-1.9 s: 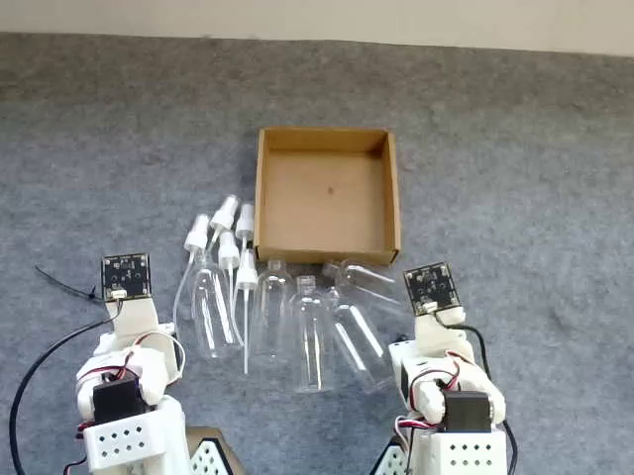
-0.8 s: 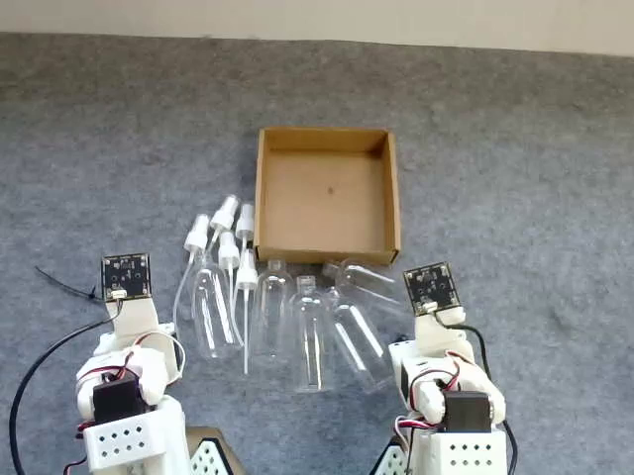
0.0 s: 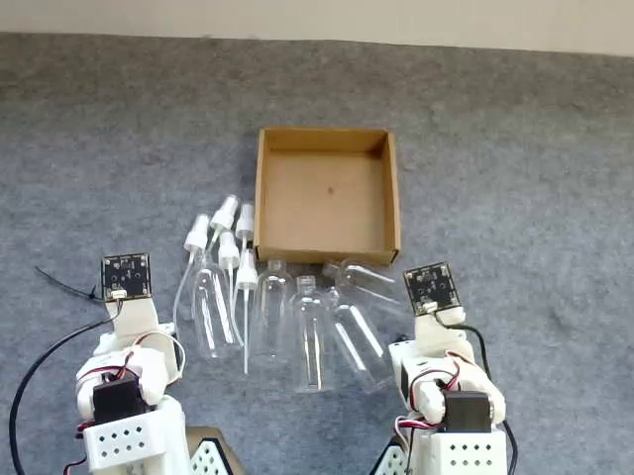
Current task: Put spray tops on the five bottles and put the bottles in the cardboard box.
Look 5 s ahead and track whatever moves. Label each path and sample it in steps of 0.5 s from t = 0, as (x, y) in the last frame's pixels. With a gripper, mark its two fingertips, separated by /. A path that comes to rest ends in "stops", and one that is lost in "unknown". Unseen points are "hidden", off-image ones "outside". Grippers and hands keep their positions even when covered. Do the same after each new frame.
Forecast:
clear plastic bottle: (379, 284) (379, 284) (379, 284) (379, 284) (379, 284) (379, 284) (380, 287) (381, 290) (381, 294) (425, 282) (445, 286)
left gripper: (138, 319)/(148, 319) (138, 319)/(148, 319) (130, 317)/(140, 318) stops
right gripper: (411, 319)/(421, 317) (411, 319)/(421, 317) (416, 314)/(427, 312) (421, 309)/(434, 307) (435, 297)/(451, 295) (386, 289)/(413, 267) (373, 294)/(401, 265) (374, 304)/(400, 272) (374, 313)/(398, 278) (413, 297)/(446, 268) (429, 294)/(465, 272)

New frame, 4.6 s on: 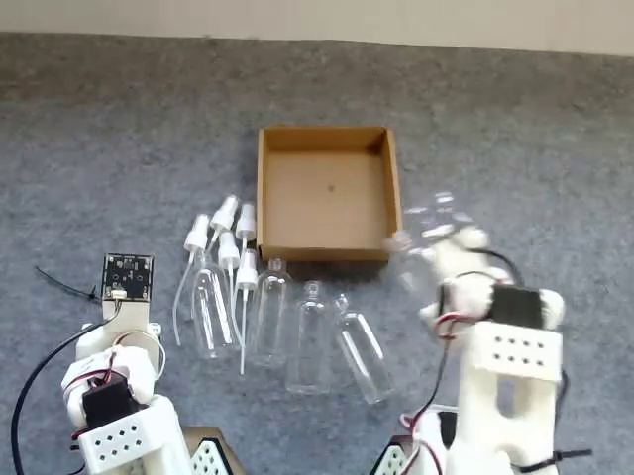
clear plastic bottle: (434, 279) (447, 287) (461, 295) (469, 303) (459, 311) (457, 316) (458, 320) (480, 323) (472, 282) (432, 212) (401, 179)
left gripper: (127, 315)/(137, 316) (127, 315)/(137, 316) (127, 315)/(137, 316) (127, 315)/(137, 316) (127, 315)/(137, 316) (127, 315)/(137, 316) (127, 315)/(137, 316) (127, 315)/(137, 316) (112, 314)/(123, 314) (110, 291)/(131, 295) (155, 243)/(195, 258)
right gripper: (421, 294)/(456, 266) (431, 294)/(468, 274) (441, 295)/(480, 281) (446, 296)/(488, 287) (435, 301)/(478, 289) (436, 301)/(481, 293) (439, 300)/(487, 297) (459, 295)/(505, 300) (447, 248)/(493, 251) (403, 206)/(454, 198) (377, 186)/(429, 174)

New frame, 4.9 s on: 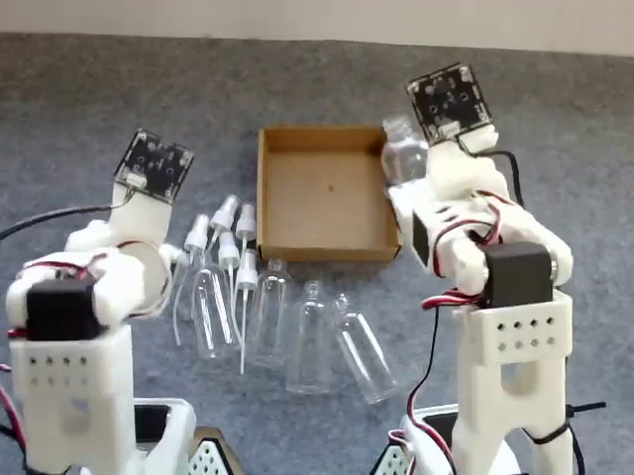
clear plastic bottle: (410, 178) (364, 183) (317, 188) (282, 193) (348, 198) (430, 243) (403, 247) (403, 247) (403, 247) (382, 252) (349, 254)
white spray top: (192, 253) hidden hidden hidden hidden (192, 253) (192, 253) (184, 255) (179, 244) (120, 222) (83, 201)
left gripper: (151, 244)/(188, 258) (174, 238)/(220, 257) (197, 232)/(253, 255) (215, 226)/(277, 251) (194, 216)/(259, 233) (135, 205)/(185, 216) (163, 212)/(197, 227) (176, 224)/(211, 241) (176, 217)/(195, 225) (121, 179)/(143, 185) (83, 146)/(109, 151)
right gripper: (386, 185)/(438, 173) (339, 190)/(391, 176) (292, 195)/(345, 179) (254, 199)/(308, 181) (323, 200)/(376, 184) (405, 240)/(451, 227) (382, 257)/(429, 240) (382, 257)/(429, 240) (382, 257)/(429, 240) (362, 262)/(407, 243) (330, 265)/(374, 242)

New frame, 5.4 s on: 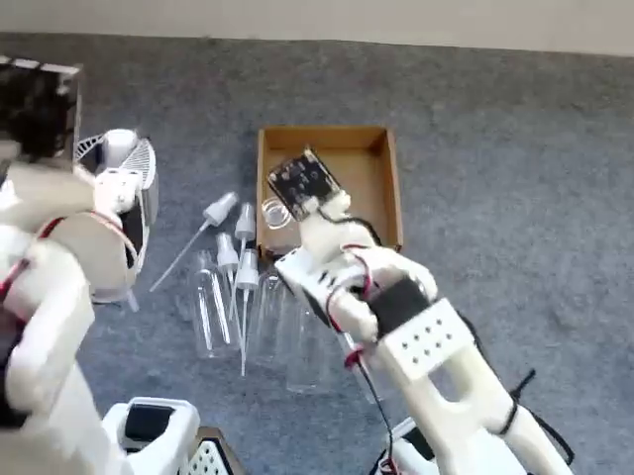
clear plastic bottle: (289, 246) (303, 272) (308, 274) (322, 264) (322, 263) (320, 261) (328, 230) (337, 198) (323, 162) (291, 140) (284, 143)
white spray top: (122, 184) (244, 134) (297, 148) (321, 188) (315, 218) (318, 225) (328, 194) (338, 164) (324, 128) (289, 106) (281, 111)
left gripper: (106, 138)/(140, 141) (222, 79)/(267, 89) (283, 102)/(321, 113) (309, 152)/(341, 163) (296, 182)/(336, 196) (268, 164)/(314, 178) (222, 187)/(269, 198) (176, 209)/(223, 218) (139, 237)/(188, 243) (124, 260)/(177, 263) (124, 260)/(177, 263)
right gripper: (267, 258)/(313, 232) (275, 274)/(323, 249) (278, 272)/(326, 245) (297, 270)/(343, 238) (297, 268)/(345, 237) (294, 259)/(345, 237) (301, 228)/(352, 209) (308, 197)/(360, 181) (298, 163)/(346, 150) (273, 142)/(313, 130) (267, 142)/(306, 132)

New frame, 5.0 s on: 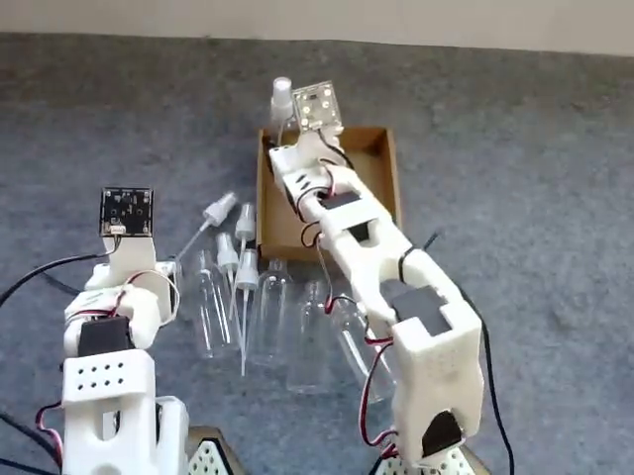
clear plastic bottle: (365, 351) (365, 351) (365, 351) (365, 351) (365, 351) (365, 351) (403, 341) (441, 330) (473, 315) (483, 296) (487, 293)
right gripper: (267, 142)/(306, 132) (262, 137)/(308, 126) (260, 144)/(312, 130) (283, 207)/(332, 188) (306, 269)/(352, 246) (330, 332)/(371, 305) (370, 319)/(413, 301) (410, 306)/(455, 298) (446, 290)/(492, 291) (460, 268)/(505, 275) (462, 265)/(509, 272)

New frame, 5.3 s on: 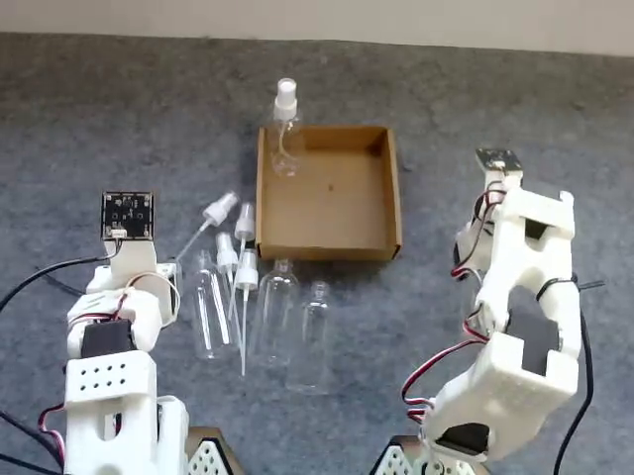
clear plastic bottle: (483, 292) (463, 285) (442, 277) (420, 269) (393, 261) (354, 250) (338, 257) (330, 275) (324, 281) stops
white spray top: (207, 224) (207, 224) (207, 224) (199, 219) (160, 194) hidden (209, 170) (276, 148) (324, 131) (332, 127) (338, 125)
left gripper: (125, 262)/(178, 265) (153, 239)/(200, 245) (181, 215)/(221, 224) (196, 190)/(228, 202) (160, 163)/(182, 172) (110, 127)/(131, 134) (151, 120)/(181, 127) (264, 98)/(300, 109) (316, 79)/(351, 91) (325, 77)/(359, 90) (333, 75)/(366, 89)
right gripper: (461, 268)/(505, 275) (439, 271)/(484, 271) (417, 274)/(463, 267) (394, 275)/(441, 262) (367, 272)/(414, 254) (329, 260)/(376, 238) (313, 262)/(359, 236) (305, 280)/(351, 250) (298, 287)/(345, 256) stops

